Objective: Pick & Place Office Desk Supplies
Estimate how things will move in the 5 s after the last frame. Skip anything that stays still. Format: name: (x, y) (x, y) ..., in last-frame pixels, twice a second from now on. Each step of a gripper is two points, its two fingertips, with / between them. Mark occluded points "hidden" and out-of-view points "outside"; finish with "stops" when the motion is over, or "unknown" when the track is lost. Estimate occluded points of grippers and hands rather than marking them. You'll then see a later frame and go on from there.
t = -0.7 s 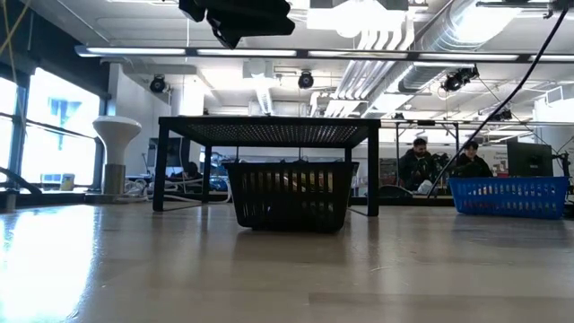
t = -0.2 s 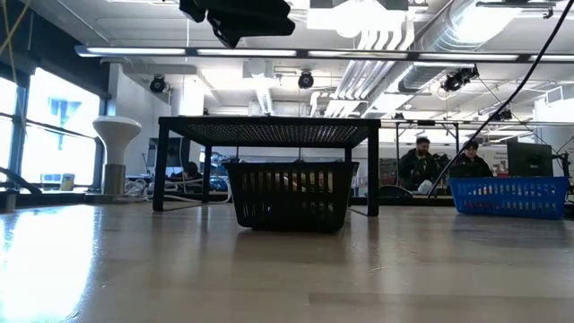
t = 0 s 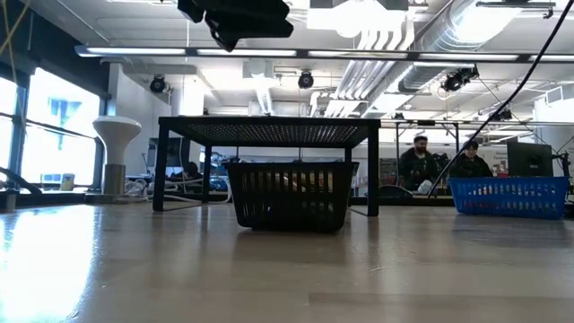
robot's left gripper: (296, 22)/(293, 6) (294, 17)/outside outside (174, 23)/(171, 14) (175, 29)/(170, 23) (174, 28)/(169, 21) (185, 36)/(179, 30) (159, 16)/(153, 9) (132, 28)/(118, 21) (104, 40)/(79, 32) (155, 91)/(151, 90)
robot's right gripper: outside (468, 67)/(465, 71) (422, 90)/(421, 89) (450, 118)/(450, 118) (422, 119)/(422, 119) (452, 88)/(452, 88) (464, 74)/(464, 74) (463, 82)/(463, 82) stops

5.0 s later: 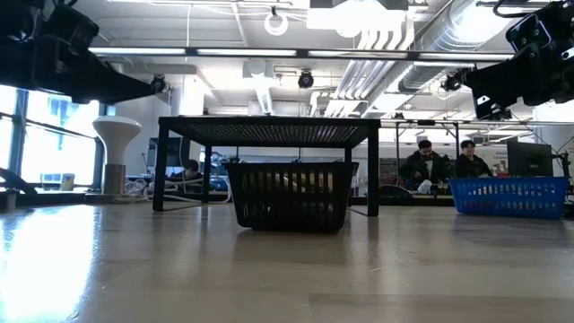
robot's left gripper: (155, 91)/(151, 90) (155, 98)/(155, 98) (156, 104)/(156, 104) stops

